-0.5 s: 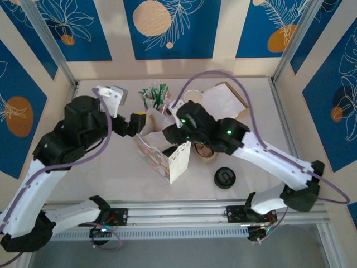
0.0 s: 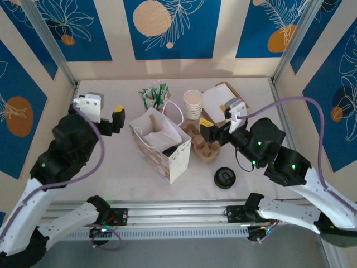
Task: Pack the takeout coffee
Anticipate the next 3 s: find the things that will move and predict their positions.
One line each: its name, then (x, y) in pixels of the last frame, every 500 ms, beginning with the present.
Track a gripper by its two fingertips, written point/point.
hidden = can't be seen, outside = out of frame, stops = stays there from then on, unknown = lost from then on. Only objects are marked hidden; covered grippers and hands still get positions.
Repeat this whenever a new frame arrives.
robot's left gripper: (90, 101)/(119, 106) (73, 124)/(96, 116) (86, 138)/(106, 131) (90, 138)/(110, 134) (97, 130)/(117, 128) (102, 127)/(121, 126) (103, 128)/(122, 127)
robot's right gripper: (201, 119)/(220, 107) (229, 121)/(251, 120) (233, 129)/(252, 132) (226, 130)/(245, 130) (224, 127)/(242, 126) (225, 125)/(242, 124) (225, 124)/(243, 123)

